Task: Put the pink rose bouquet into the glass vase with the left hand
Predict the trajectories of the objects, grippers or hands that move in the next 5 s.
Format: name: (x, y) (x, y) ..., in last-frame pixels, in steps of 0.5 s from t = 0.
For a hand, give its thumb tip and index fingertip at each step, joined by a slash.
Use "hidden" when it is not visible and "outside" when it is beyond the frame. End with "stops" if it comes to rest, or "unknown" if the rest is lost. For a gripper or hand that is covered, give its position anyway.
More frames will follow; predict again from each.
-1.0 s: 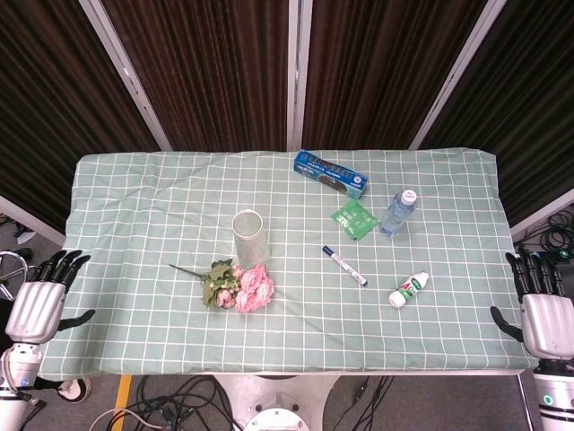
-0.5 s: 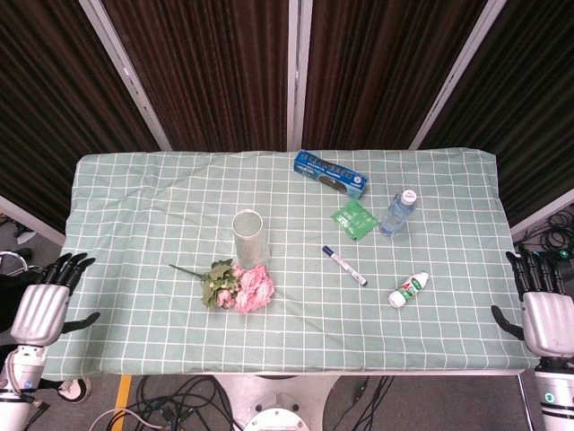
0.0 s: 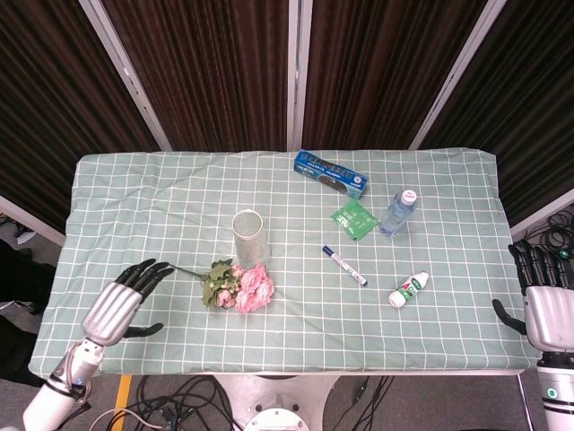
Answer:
pink rose bouquet: (234, 286) (234, 286) (234, 286) (234, 286) (234, 287) (232, 289) (225, 291) (209, 286) (169, 247) (147, 198) (166, 161)
left robot hand: (162, 325)/(173, 269) (209, 309)/(228, 257) (224, 313)/(246, 261) (231, 316)/(255, 267) (233, 313)/(256, 269) (232, 311)/(248, 278) (228, 307)/(241, 274) (210, 304)/(222, 270) (161, 270)/(166, 229) (137, 226)/(132, 178) (156, 194)/(136, 135)
right robot hand: (494, 301)/(509, 245) (500, 301)/(518, 246) (505, 300)/(525, 245) (508, 301)/(528, 247) (509, 302)/(530, 249) (509, 303)/(529, 249) (510, 303)/(531, 249) (509, 303)/(528, 249) (500, 309)/(516, 256) (492, 318)/(502, 265) (493, 318)/(503, 266)

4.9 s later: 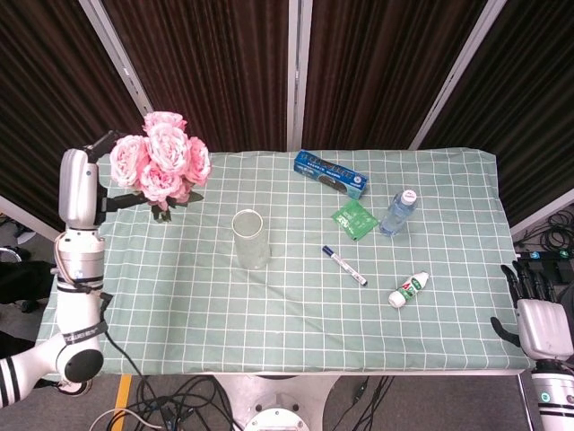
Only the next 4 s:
pink rose bouquet: (161, 165) (189, 144) (221, 161) (247, 185) (259, 207) (284, 214) stops
left robot hand: (150, 197)/(132, 140) (183, 181)/(154, 115) (220, 189)/(185, 136) (239, 211)/(218, 159) (250, 233)/(234, 182) (262, 234)/(240, 194) (220, 216)/(195, 181) (158, 240)/(124, 199) (115, 307)/(109, 249)

